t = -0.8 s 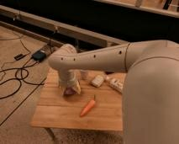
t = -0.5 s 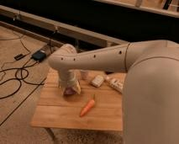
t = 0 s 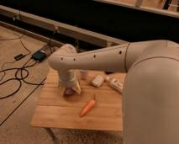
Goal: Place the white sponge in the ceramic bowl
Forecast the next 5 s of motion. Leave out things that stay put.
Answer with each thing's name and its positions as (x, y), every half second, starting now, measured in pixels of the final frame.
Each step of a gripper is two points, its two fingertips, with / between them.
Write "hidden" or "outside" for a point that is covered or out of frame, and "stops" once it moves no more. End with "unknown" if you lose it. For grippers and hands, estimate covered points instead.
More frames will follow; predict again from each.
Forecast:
white sponge: (98, 81) (98, 81) (98, 81) (98, 81) (98, 81) (98, 81) (98, 81) (98, 81) (98, 81) (98, 81) (94, 81)
robot's right gripper: (63, 95)/(80, 93) (63, 95)/(80, 93) (63, 95)/(80, 93) (63, 95)/(80, 93) (73, 89)/(90, 88) (86, 82)/(100, 83) (90, 80)/(104, 82) (91, 79)/(104, 82) (92, 81)/(104, 83) (95, 82)/(100, 82) (96, 80)/(97, 80)

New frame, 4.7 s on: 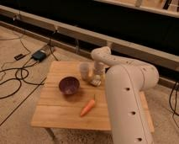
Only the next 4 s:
white sponge: (97, 80) (92, 81) (87, 82) (81, 83) (73, 85) (72, 84) (71, 84) (71, 86) (71, 86)
robot's right gripper: (96, 80)/(98, 81) (95, 80)/(96, 81) (88, 84)/(90, 84) (78, 87)/(79, 87) (73, 86)/(75, 86) (67, 86)/(77, 84) (64, 86)/(80, 83) (63, 85)/(79, 82) (63, 82)/(80, 77)

